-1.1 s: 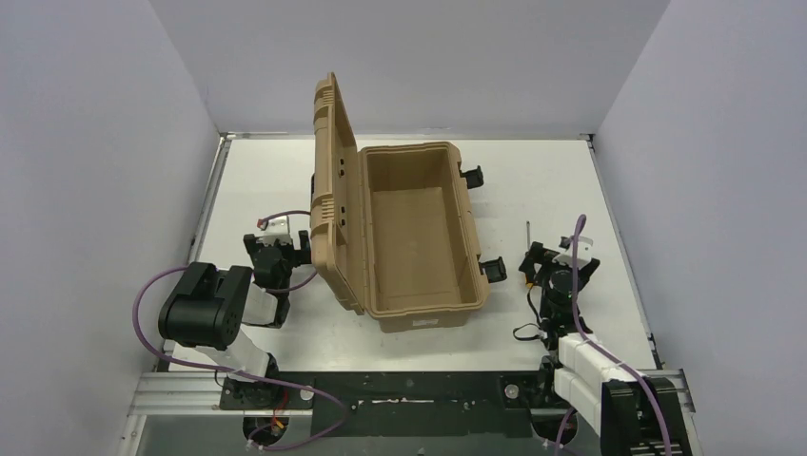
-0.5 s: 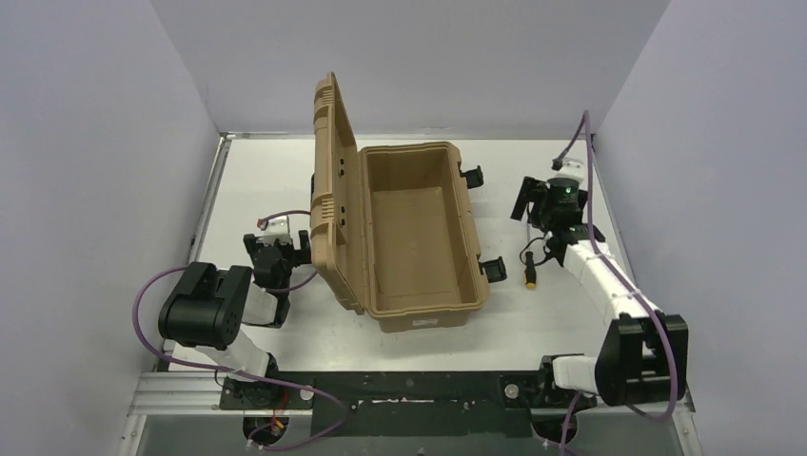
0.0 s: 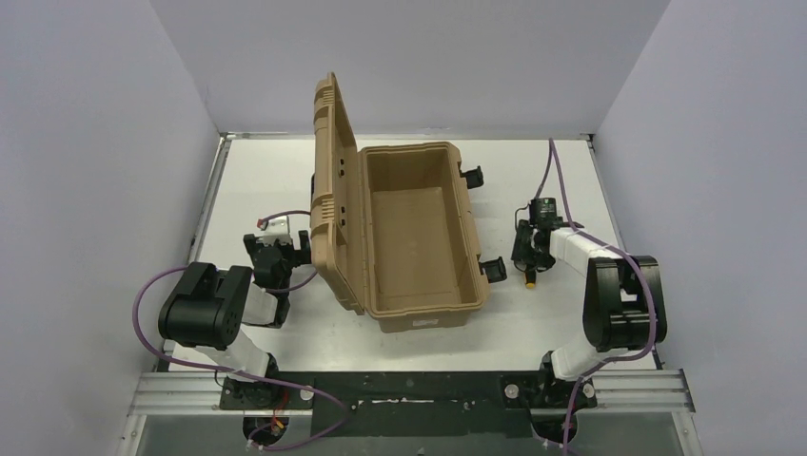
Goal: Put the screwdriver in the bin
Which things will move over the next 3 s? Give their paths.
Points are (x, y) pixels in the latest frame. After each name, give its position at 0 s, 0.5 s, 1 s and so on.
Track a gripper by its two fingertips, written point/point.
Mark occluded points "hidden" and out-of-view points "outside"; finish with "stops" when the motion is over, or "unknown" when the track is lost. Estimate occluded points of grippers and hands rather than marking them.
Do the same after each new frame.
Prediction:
black and yellow screwdriver: (530, 257) (497, 232) (432, 183) (417, 244) stops
right gripper: (518, 261)/(547, 265) (493, 243)/(503, 243) (429, 205)/(439, 205) (417, 253)/(428, 251) (400, 248)/(439, 248) (428, 235)/(479, 239) (500, 246)/(554, 258)

